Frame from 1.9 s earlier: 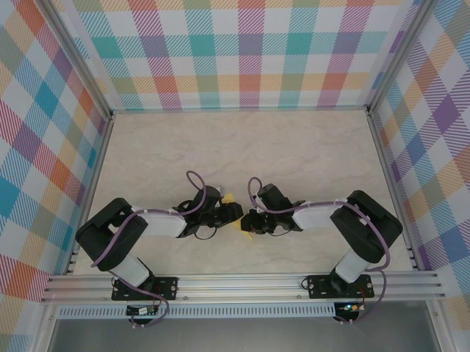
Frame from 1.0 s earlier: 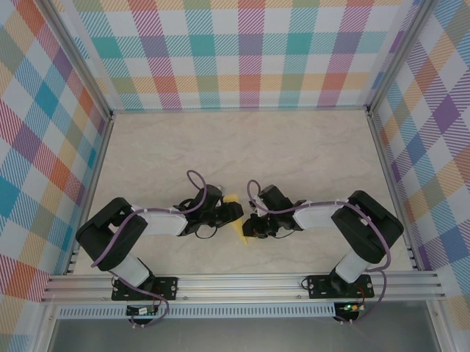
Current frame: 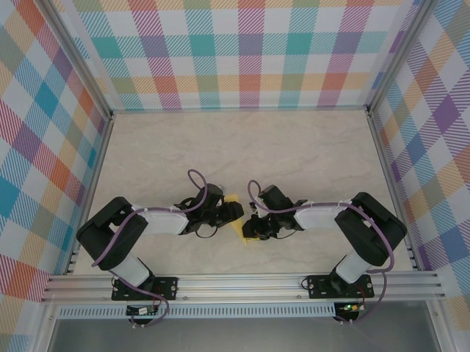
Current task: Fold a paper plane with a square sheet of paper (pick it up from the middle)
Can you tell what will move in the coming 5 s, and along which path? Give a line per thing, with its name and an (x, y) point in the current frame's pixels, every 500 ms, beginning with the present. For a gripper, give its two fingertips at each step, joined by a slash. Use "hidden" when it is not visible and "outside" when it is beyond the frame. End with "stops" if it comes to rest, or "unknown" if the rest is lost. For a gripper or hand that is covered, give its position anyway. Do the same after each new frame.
robot's left gripper: (233, 217)/(242, 213) (233, 217)/(242, 213) (232, 217)/(241, 212) (232, 217)/(241, 211) (232, 217)/(241, 211) (232, 217)/(241, 211) (232, 217)/(241, 211) (232, 217)/(240, 209) (232, 217)/(240, 209) (227, 212)/(237, 204) (233, 209)/(243, 203)
robot's right gripper: (242, 236)/(246, 237) (243, 235)/(245, 236) (240, 241)/(241, 241) (244, 239)/(247, 240) (235, 230)/(235, 230) (236, 238)/(237, 238) (240, 249)/(241, 249) (238, 231)/(239, 231) (236, 228)/(237, 229) (239, 230)/(239, 230) (241, 231)/(241, 231)

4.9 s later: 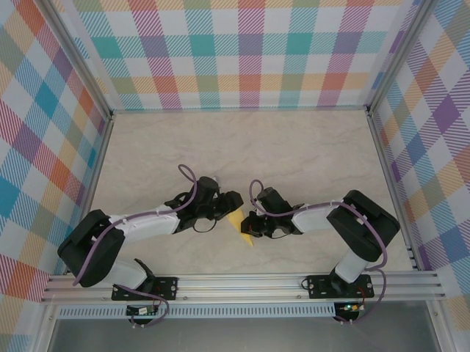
robot's left gripper: (232, 207)/(242, 201) (232, 211)/(242, 206) (226, 209)/(236, 203) (214, 204)/(223, 198) (224, 199)/(234, 194) (224, 204)/(234, 199) (213, 196)/(221, 191) (217, 192)/(226, 186) (234, 209)/(242, 204) stops
robot's right gripper: (241, 231)/(241, 231) (241, 232)/(241, 232) (241, 232)/(241, 232) (240, 232)/(240, 232) (239, 232)/(240, 232) (239, 232)/(239, 232) (239, 232)/(239, 232) (237, 230)/(238, 230) (236, 227)/(236, 228) (232, 223)/(233, 224) (237, 235)/(238, 235)

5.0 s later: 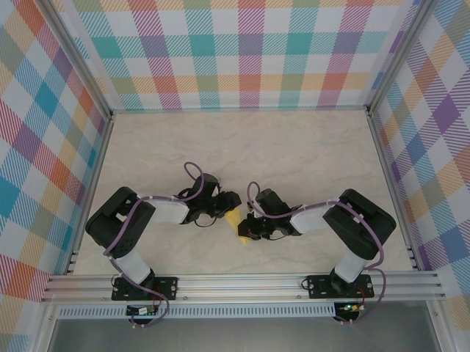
robot's left gripper: (233, 208)/(240, 203) (233, 208)/(240, 203) (229, 209)/(238, 204) (215, 203)/(232, 197) (214, 210)/(232, 204) (209, 218)/(219, 214) (208, 218)/(217, 215) (208, 218)/(217, 215) (206, 219)/(215, 216) (204, 220)/(213, 217) (202, 216)/(211, 213)
robot's right gripper: (237, 235)/(238, 235) (243, 244)/(244, 244) (255, 237)/(260, 238) (263, 223)/(274, 227) (254, 217)/(266, 221) (246, 216)/(257, 219) (232, 215)/(243, 218) (228, 219)/(238, 221) (224, 220)/(232, 221) (222, 222)/(230, 222) (226, 224)/(228, 224)

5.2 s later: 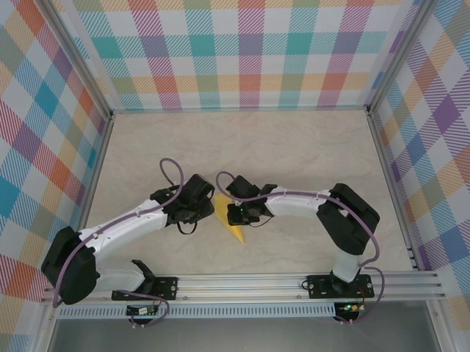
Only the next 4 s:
yellow paper plane: (228, 215) (247, 205) (246, 199) (246, 192) (245, 190) (244, 189) stops
robot's left gripper: (199, 212)/(207, 208) (195, 213)/(204, 208) (197, 213)/(206, 208) (193, 214)/(203, 208) (189, 214)/(201, 207) (188, 214)/(200, 208) (170, 203)/(189, 195) (125, 200)/(147, 191) (140, 182)/(165, 176)
robot's right gripper: (231, 221)/(233, 221) (248, 210)/(250, 210) (249, 214)/(251, 214) (248, 196)/(249, 196) (244, 194)/(246, 193) (241, 196)/(247, 195) (239, 176)/(265, 175) (312, 179)/(339, 181) (308, 176)/(332, 175)

